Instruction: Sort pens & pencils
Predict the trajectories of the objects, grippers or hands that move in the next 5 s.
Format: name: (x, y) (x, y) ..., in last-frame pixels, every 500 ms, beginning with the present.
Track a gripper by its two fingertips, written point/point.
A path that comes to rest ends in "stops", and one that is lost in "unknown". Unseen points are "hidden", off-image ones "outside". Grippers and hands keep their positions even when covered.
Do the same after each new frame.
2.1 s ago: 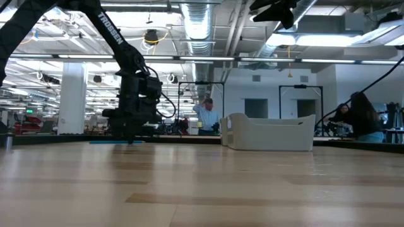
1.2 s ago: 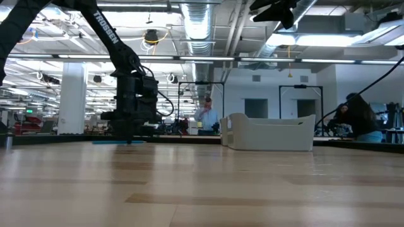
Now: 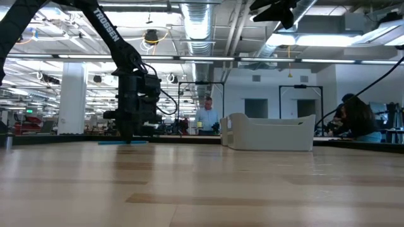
blue pen: (122, 143) (138, 110) (153, 78) (167, 43) (175, 2) hidden hidden hidden hidden hidden hidden
robot's left gripper: (126, 144)/(127, 144) (134, 141)/(134, 141) (158, 112)/(158, 112) (171, 37)/(171, 36) outside outside outside outside outside outside outside
robot's right gripper: (250, 10)/(253, 22) (250, 10)/(253, 22) (250, 10)/(253, 22) (248, 6)/(252, 20) outside outside outside outside outside outside outside

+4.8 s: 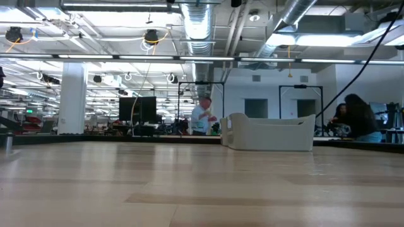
blue pen: hidden (219, 33) (250, 76) (268, 102) hidden hidden hidden hidden hidden hidden hidden
robot's left gripper: outside outside (192, 3)/outside (190, 8)/(191, 2) (189, 9)/(189, 4) (189, 9)/(189, 4) (189, 9)/(189, 4) outside outside (108, 22)/(108, 16) (104, 45)/(105, 41)
robot's right gripper: outside (210, 15)/(211, 17) (236, 62)/(237, 63) (248, 111)/(248, 112) (254, 139)/(254, 139) (256, 141)/(256, 141) (250, 111)/(251, 112) (247, 33)/(248, 37) outside (289, 8)/(288, 12) (295, 49)/(296, 53)

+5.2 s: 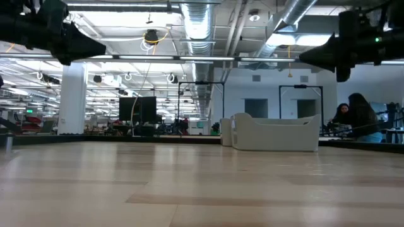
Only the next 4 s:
robot's left gripper: (106, 51)/(106, 48) (110, 65)/(111, 62) (111, 68)/(112, 65) stops
robot's right gripper: (298, 57)/(299, 60) (301, 60)/(302, 63) (301, 63)/(301, 66) (304, 88)/(305, 90) (305, 92)/(306, 93) stops

